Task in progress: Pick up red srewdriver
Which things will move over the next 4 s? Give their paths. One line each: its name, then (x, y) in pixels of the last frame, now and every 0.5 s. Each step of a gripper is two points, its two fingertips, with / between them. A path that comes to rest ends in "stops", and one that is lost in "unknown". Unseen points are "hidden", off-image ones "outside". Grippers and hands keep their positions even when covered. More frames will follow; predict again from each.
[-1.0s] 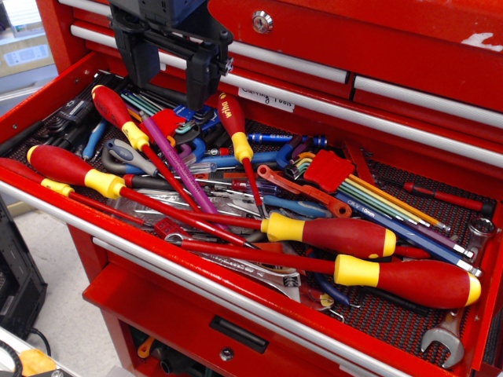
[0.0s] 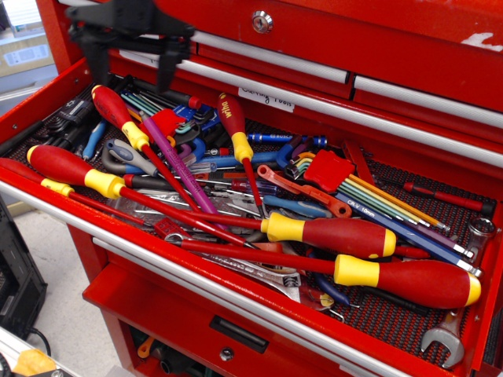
red and yellow screwdriver: (135, 137) (135, 137) (135, 137) (139, 137) (141, 134) (136, 123) (132, 111) (120, 77) (101, 28)
black robot gripper: (101, 84)/(163, 91) (91, 88)/(143, 81) (94, 99)/(140, 87) (101, 115)/(147, 101) (105, 121)/(150, 107) (101, 104)/(143, 93) (97, 86)/(135, 79) outside outside

